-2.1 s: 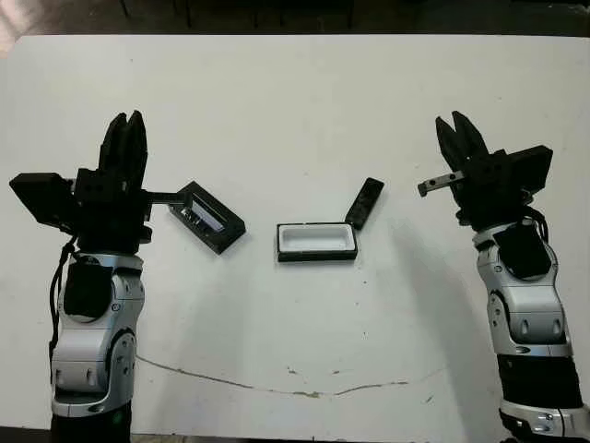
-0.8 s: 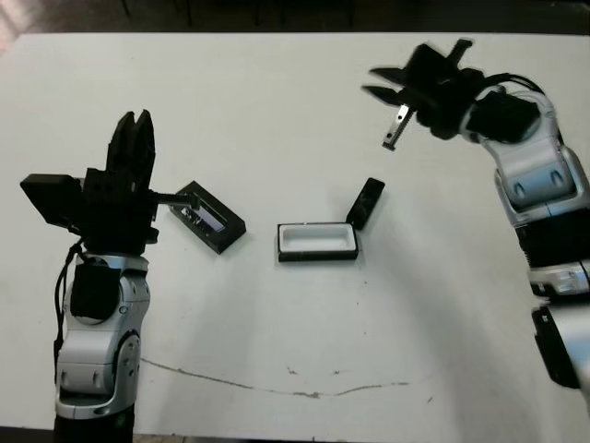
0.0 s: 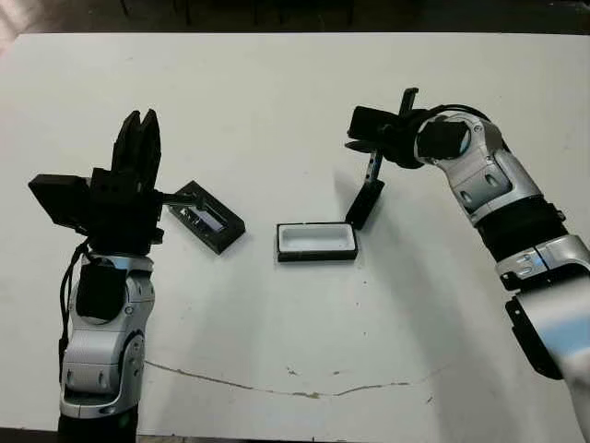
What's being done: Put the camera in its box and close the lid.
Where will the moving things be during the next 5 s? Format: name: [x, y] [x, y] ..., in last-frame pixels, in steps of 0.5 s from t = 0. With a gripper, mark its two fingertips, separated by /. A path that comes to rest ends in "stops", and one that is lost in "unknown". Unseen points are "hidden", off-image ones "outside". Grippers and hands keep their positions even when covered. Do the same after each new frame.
small black camera: [365, 204] [365, 204] [368, 205] [374, 210] [379, 216] [385, 225] [387, 231] [386, 241] [386, 246] stops
left gripper: [136, 111]/[151, 109] [139, 112]/[154, 110] [147, 113]/[161, 112] [148, 114]/[163, 113] [151, 114]/[166, 113] [152, 112]/[166, 112] [149, 112]/[164, 111] [150, 112]/[165, 111] [152, 114]/[166, 113] [149, 119]/[163, 118] [146, 121]/[160, 120]
right gripper: [345, 145]/[349, 133] [348, 171]/[351, 159] [355, 179]/[358, 167] [377, 185]/[378, 173] [388, 198]/[386, 187] [390, 212]/[388, 200] [395, 220]/[394, 208] [393, 234]/[391, 221] [408, 215]/[409, 201] [429, 178]/[437, 164] [418, 206]/[429, 193]

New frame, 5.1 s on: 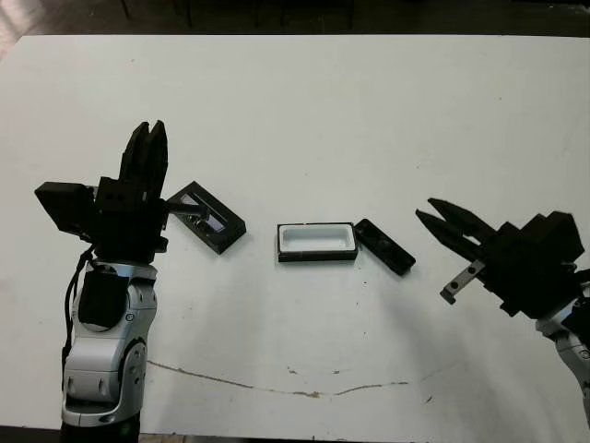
small black camera: [385, 246] [385, 246] [385, 246] [385, 246] [385, 246] [386, 233] [389, 201] [392, 168] [382, 167] [364, 187] [346, 207]
right gripper: [416, 211]/[428, 199] [399, 235]/[429, 207] [382, 259]/[431, 214] [372, 276]/[431, 223] [376, 275]/[424, 233] [383, 255]/[415, 228] [389, 222]/[415, 198] [396, 189]/[415, 167] [390, 186]/[402, 163] [375, 203]/[380, 177] [361, 219]/[360, 191]

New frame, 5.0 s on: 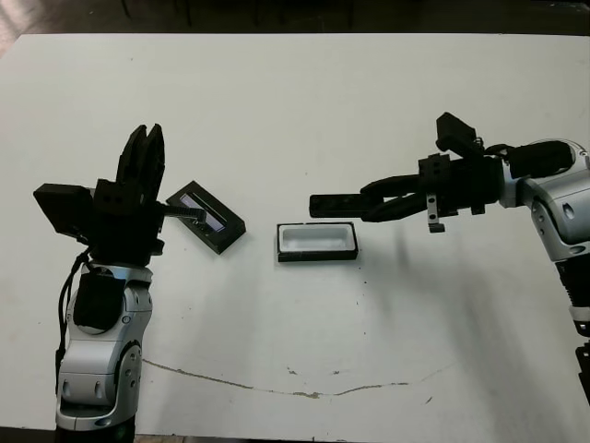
small black camera: [347, 206] [340, 221] [336, 229] [336, 231] [334, 234] [329, 233] [321, 232] [315, 234] [322, 229] [325, 224] [326, 225]
left gripper: [143, 125]/[157, 124] [144, 129]/[158, 128] [145, 132]/[159, 131] [148, 132]/[161, 131] [149, 132]/[163, 131] stops
right gripper: [361, 218]/[360, 190] [354, 233]/[353, 206] [351, 241]/[348, 215] [351, 243]/[348, 218] [349, 245]/[346, 219] [345, 244]/[341, 218] [336, 244]/[333, 217] [330, 246]/[327, 219] [337, 242]/[335, 214] [340, 237]/[338, 209] [341, 237]/[339, 210]

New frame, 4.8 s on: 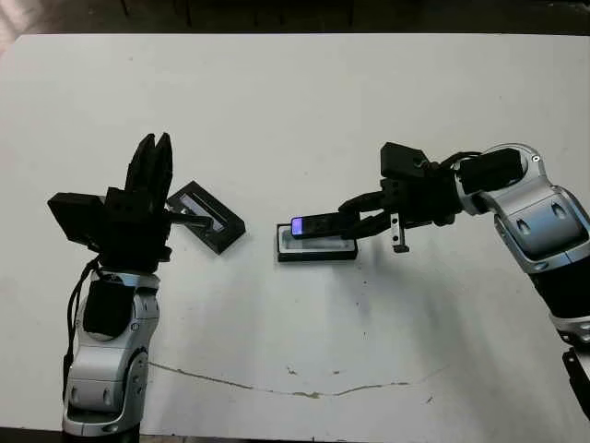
small black camera: [325, 224] [326, 225] [326, 229] [327, 234] [325, 237] [317, 238] stops
right gripper: [341, 237]/[338, 209] [342, 238]/[339, 210] [343, 242]/[339, 215] [343, 246]/[338, 219] [342, 248]/[337, 221] [334, 249]/[329, 223] [332, 249]/[327, 223] [334, 234]/[331, 178] [341, 157]/[400, 90] [328, 201]/[344, 165] [335, 217]/[338, 202]

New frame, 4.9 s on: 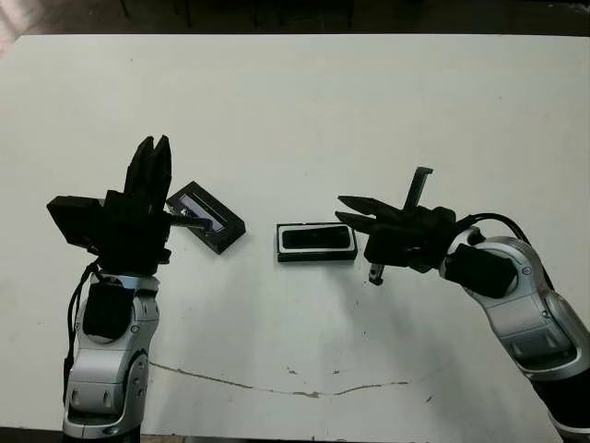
black box lid: [206, 217] [206, 217] [206, 217] [206, 217] [206, 217] [206, 217] [206, 217] [189, 228] [169, 236] [161, 234] [161, 234]
left gripper: [150, 137]/[164, 136] [150, 137]/[164, 136] [149, 136]/[164, 135] [183, 90]/[198, 97] [227, 106]/[234, 119] [251, 163]/[252, 175] [249, 206]/[246, 218] [227, 235]/[223, 248] [203, 260]/[198, 272] [202, 238]/[202, 250] [168, 177]/[197, 200]
right gripper: [335, 213]/[337, 197] [338, 234]/[340, 218] [342, 242]/[345, 225] [385, 157]/[395, 144] [408, 111]/[422, 100] [398, 125]/[412, 115] [391, 135]/[404, 125] [387, 140]/[400, 129] [384, 143]/[397, 132] [384, 145]/[396, 135] [383, 148]/[395, 138]

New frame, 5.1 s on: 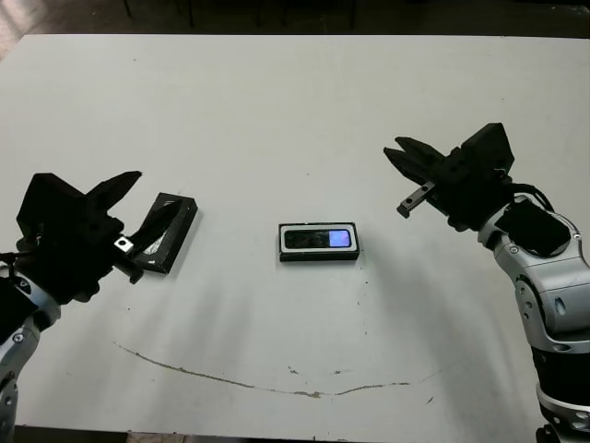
black box lid: [161, 234] [161, 234] [161, 234] [161, 234] [161, 234] [164, 234] [154, 227] [175, 156] [275, 141] [323, 195] [328, 213]
left gripper: [142, 173]/[181, 201] [128, 206]/[200, 238] [127, 224]/[200, 247] [128, 233]/[200, 252] [128, 243]/[200, 257] [132, 252]/[184, 258] [126, 251]/[181, 247] [139, 180]/[196, 198] [230, 139]/[264, 188] [285, 182]/[304, 227] [293, 193]/[304, 234]
right gripper: [383, 149]/[395, 138] [376, 153]/[387, 142] [376, 159]/[387, 148] [377, 160]/[388, 149] [378, 162]/[388, 151] [380, 163]/[390, 152] [380, 163]/[390, 152] [380, 167]/[390, 155] [413, 155]/[424, 145] [448, 137]/[461, 128] [451, 137]/[464, 128]

